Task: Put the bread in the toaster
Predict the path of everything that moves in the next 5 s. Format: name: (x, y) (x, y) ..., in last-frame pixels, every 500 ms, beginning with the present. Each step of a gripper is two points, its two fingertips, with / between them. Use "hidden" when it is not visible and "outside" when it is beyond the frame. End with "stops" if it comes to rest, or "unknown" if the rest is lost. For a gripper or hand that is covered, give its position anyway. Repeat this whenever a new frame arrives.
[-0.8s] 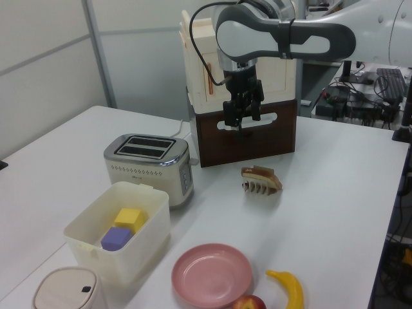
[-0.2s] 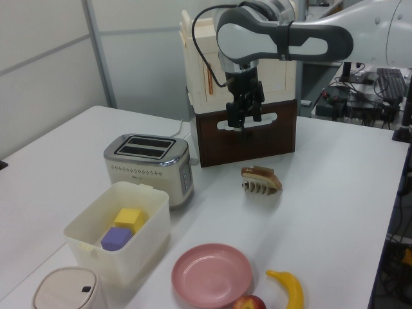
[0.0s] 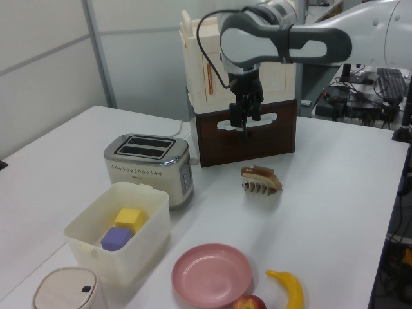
slice of bread: (261, 180) (261, 180) (261, 180) (261, 180) (261, 180) (261, 180) (261, 180) (261, 180) (263, 162) (246, 141) (209, 115)
gripper: (257, 121)/(244, 137) (264, 138)/(257, 156) (262, 151)/(259, 170) (258, 155)/(256, 173) (258, 158)/(257, 177) (267, 153)/(267, 171) (268, 155)/(268, 173) (266, 167)/(265, 183) (268, 156)/(268, 159) (260, 126)/(259, 128) (220, 110)/(219, 112)

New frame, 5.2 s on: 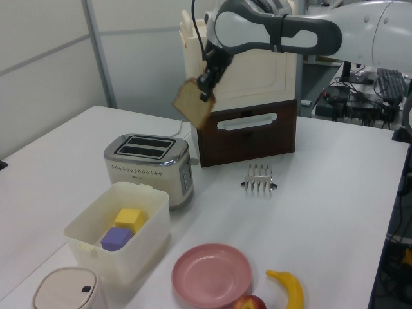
slice of bread: (194, 104) (150, 114) (144, 136) (140, 151) (142, 148) (142, 147) (143, 147) (144, 146) (147, 145) (146, 148) (144, 150)
gripper: (207, 99)/(205, 101) (161, 111)/(159, 113) (154, 137)/(152, 139) (161, 140)/(151, 149) (167, 141)/(154, 152) (169, 141)/(160, 149) (176, 141)/(165, 150) (165, 142)/(158, 149) (164, 147)/(162, 149) (167, 144)/(164, 147) (172, 142)/(162, 149)

